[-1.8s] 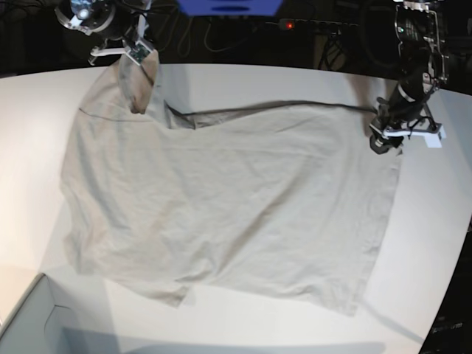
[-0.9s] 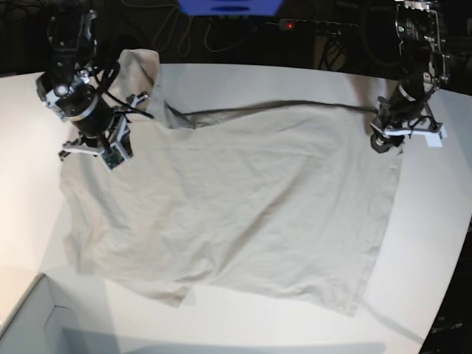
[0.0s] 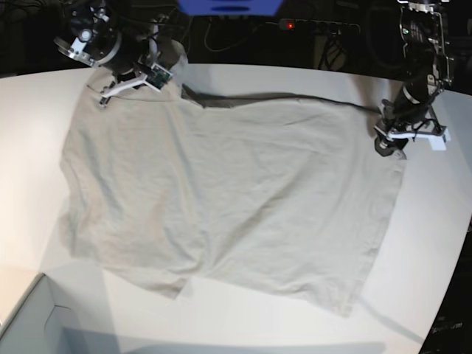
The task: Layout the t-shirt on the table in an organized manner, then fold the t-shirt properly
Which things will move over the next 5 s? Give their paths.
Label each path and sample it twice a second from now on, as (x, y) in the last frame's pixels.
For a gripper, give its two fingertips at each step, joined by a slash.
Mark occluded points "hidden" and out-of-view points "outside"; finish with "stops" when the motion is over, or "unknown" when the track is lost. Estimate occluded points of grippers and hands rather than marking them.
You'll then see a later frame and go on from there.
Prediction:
robot's left gripper: (395, 138)/(384, 152) (394, 138)/(383, 152) (402, 143)/(391, 158) (424, 132)/(415, 149) (410, 159)/(400, 174) (364, 168)/(352, 183) (414, 139)/(406, 155) (417, 146)/(408, 162) (399, 136)/(390, 153) (400, 140)/(400, 141) (418, 100)/(414, 115)
robot's right gripper: (166, 78)/(165, 79) (161, 93)/(160, 94) (180, 66)/(180, 67) (115, 106)/(114, 106) (110, 130)/(109, 130) stops

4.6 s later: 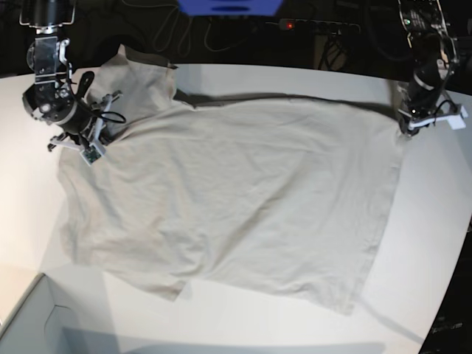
beige t-shirt: (225, 190) (224, 187) (223, 185) (222, 182) (229, 165) (232, 158) (232, 158) (235, 153) (237, 148) stops
robot's left gripper: (409, 131)/(409, 132) (424, 96)/(419, 118) (450, 111)/(446, 134) (376, 137)/(368, 159) (412, 129)/(405, 151) (428, 169)/(420, 191) (393, 194)/(378, 214) (413, 162)/(399, 181) stops
robot's right gripper: (109, 133)/(108, 134) (109, 134)/(108, 134) (82, 138)/(81, 138) (87, 139)/(86, 139) (93, 104)/(92, 105) (89, 165)/(89, 165) (101, 181)/(100, 182) (97, 137)/(96, 138) (105, 223)/(102, 224) (143, 214)/(128, 223) (150, 211)/(134, 219)

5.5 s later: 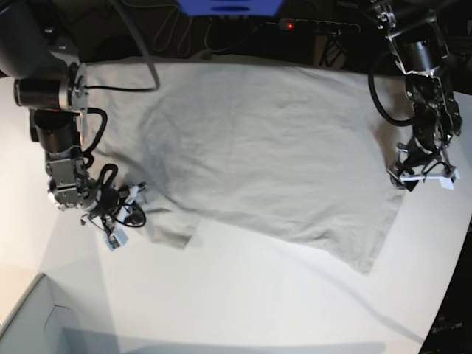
beige t-shirt: (237, 148) (232, 154) (232, 154) (232, 159) (231, 164) (231, 167) (231, 168) (231, 177) (232, 182) stops
robot's left gripper: (413, 163)/(399, 182) (413, 163)/(398, 182) (413, 163)/(398, 182) (412, 164)/(398, 183) (402, 180)/(389, 200) (404, 213)/(391, 235) (415, 166)/(400, 186) (406, 159)/(393, 179) (398, 196)/(382, 215) (410, 206)/(391, 224) (430, 112)/(409, 134)
robot's right gripper: (141, 218)/(139, 218) (111, 246)/(110, 246) (111, 273)/(97, 275) (99, 179)/(98, 179) (109, 209)/(108, 209) (93, 264)/(92, 264) (79, 193)/(78, 193) (102, 194)/(101, 195) (90, 235)/(89, 235) (60, 228)/(59, 229) (78, 152)/(59, 157)

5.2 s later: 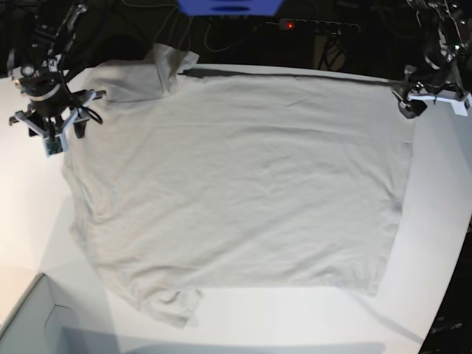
beige t-shirt: (233, 182) (233, 182) (237, 179) (240, 176) (240, 176) (240, 176) (237, 178) (231, 186) (231, 200) (233, 212) (233, 214)
robot's left gripper: (428, 93)/(407, 114) (417, 85)/(402, 102) (417, 88)/(408, 98) (414, 101)/(413, 102) (410, 99)/(409, 100) (410, 99)/(409, 100) (410, 100)/(409, 100) (418, 119)/(417, 119) (421, 145)/(421, 146) (420, 178)/(419, 179) (415, 189)/(415, 190)
robot's right gripper: (80, 135)/(60, 140) (68, 118)/(48, 121) (68, 117)/(48, 120) (81, 87)/(51, 92) (96, 78)/(67, 82) (117, 71)/(89, 76) (102, 77)/(101, 77) (81, 101)/(80, 101) (86, 151)/(85, 151) (87, 193)/(86, 193) (100, 192)/(99, 193)

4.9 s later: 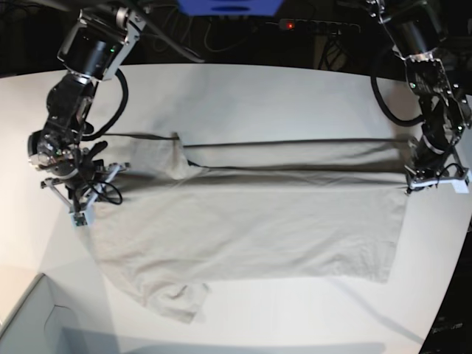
robot's left gripper: (415, 186)/(415, 187) (410, 188)/(410, 189) (424, 178)/(408, 204) (425, 164)/(408, 189) (425, 161)/(409, 186) (426, 153)/(410, 178) (426, 153)/(409, 177) (426, 155)/(409, 180) (426, 155)/(409, 179) (425, 152)/(408, 177) (426, 151)/(409, 175)
robot's right gripper: (102, 196)/(101, 196) (94, 199)/(93, 199) (82, 208)/(56, 210) (118, 137)/(94, 140) (115, 145)/(114, 145) (99, 241)/(98, 241) (120, 157)/(99, 163) (119, 140)/(100, 144) (106, 148)/(104, 149) (117, 239)/(115, 240) (131, 246)/(114, 251)

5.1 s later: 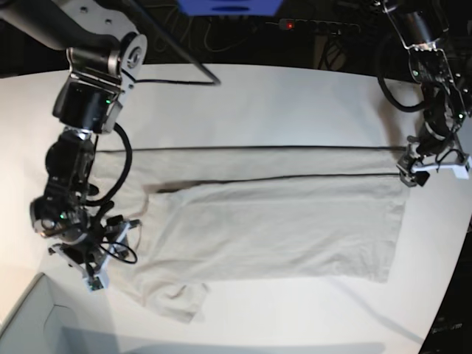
beige t-shirt: (234, 217) (234, 217) (235, 217) (233, 215) (230, 223) (230, 233) (231, 214) (233, 195) (227, 168) (224, 155) (223, 159)
robot's left gripper: (425, 156)/(408, 181) (407, 159)/(400, 170) (407, 165)/(406, 166) (407, 165)/(406, 166) (415, 189)/(414, 190) (424, 209)/(424, 210) (441, 221)/(440, 222) (432, 173)/(431, 174) (422, 136)/(422, 137) (414, 122)/(414, 123) (409, 109)/(408, 110)
robot's right gripper: (125, 250)/(104, 256) (104, 206)/(82, 214) (81, 177)/(62, 180) (77, 159)/(72, 160) (45, 198)/(42, 199) (40, 210)/(38, 210) (33, 250)/(29, 251) (48, 176)/(44, 177) (55, 118)/(52, 118) (68, 81)/(66, 81) (60, 100)/(58, 100)

